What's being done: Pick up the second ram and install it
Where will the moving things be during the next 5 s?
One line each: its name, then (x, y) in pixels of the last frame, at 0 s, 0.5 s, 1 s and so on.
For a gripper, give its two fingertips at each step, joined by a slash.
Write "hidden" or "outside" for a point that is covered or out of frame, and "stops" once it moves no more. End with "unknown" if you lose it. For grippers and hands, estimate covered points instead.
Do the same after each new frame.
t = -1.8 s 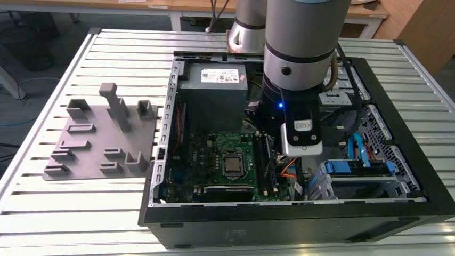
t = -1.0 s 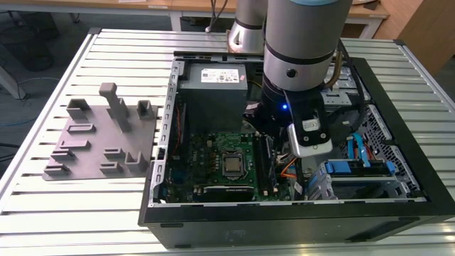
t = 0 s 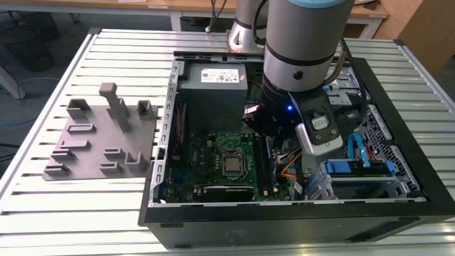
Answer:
gripper: (278, 146)/(276, 145) (277, 145)/(275, 145) (277, 144)/(274, 144) (276, 143)/(274, 144) (275, 143)/(273, 143) (275, 143)/(273, 143) (276, 144)/(273, 144) (272, 145)/(270, 145) (270, 148)/(267, 148) stops

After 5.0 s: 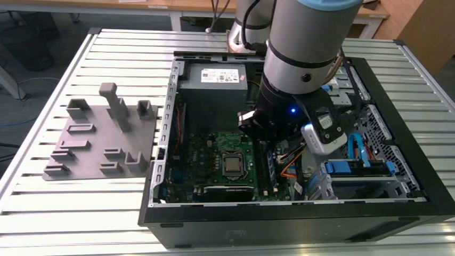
gripper: (270, 149)/(267, 149) (269, 149)/(267, 149) (269, 150)/(267, 150) (269, 151)/(267, 151) (269, 152)/(266, 152) (268, 153)/(266, 153) (268, 154)/(265, 154) (265, 155)/(263, 155) (263, 157)/(261, 157) stops

